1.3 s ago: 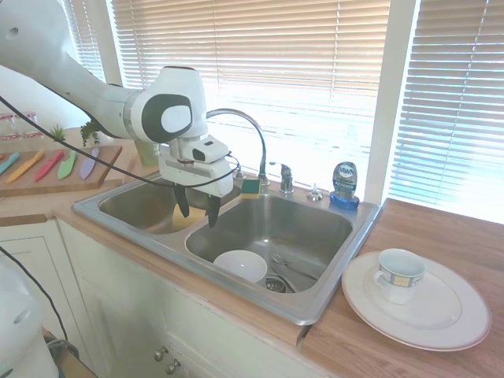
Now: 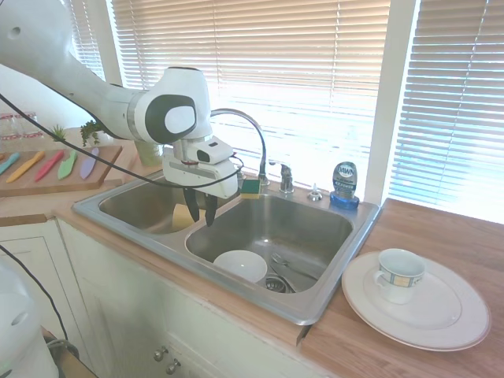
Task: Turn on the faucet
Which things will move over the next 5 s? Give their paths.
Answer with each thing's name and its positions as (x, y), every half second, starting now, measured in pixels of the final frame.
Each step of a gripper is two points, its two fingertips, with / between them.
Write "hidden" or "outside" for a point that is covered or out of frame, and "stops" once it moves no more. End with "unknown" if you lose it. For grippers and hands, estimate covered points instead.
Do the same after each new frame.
gripper: (214, 227)/(198, 220) (210, 225)/(203, 222) (218, 212)/(218, 212) (250, 189)/(250, 189) (266, 178)/(266, 178) (272, 177)/(272, 177) (280, 169)/(280, 169) (281, 160)/(281, 160) (282, 158)/(282, 158) (272, 185)/(272, 185) (250, 187)/(250, 187)

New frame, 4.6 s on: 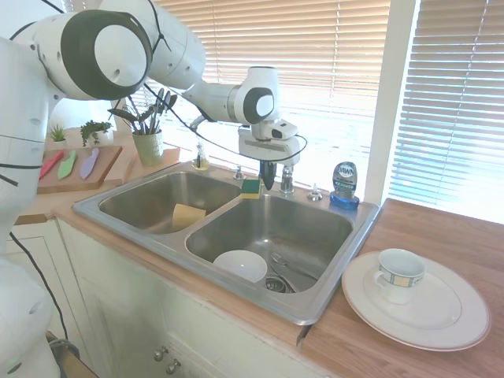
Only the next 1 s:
gripper: (272, 186)/(272, 186) (242, 189)/(242, 189) (222, 204)/(222, 204)

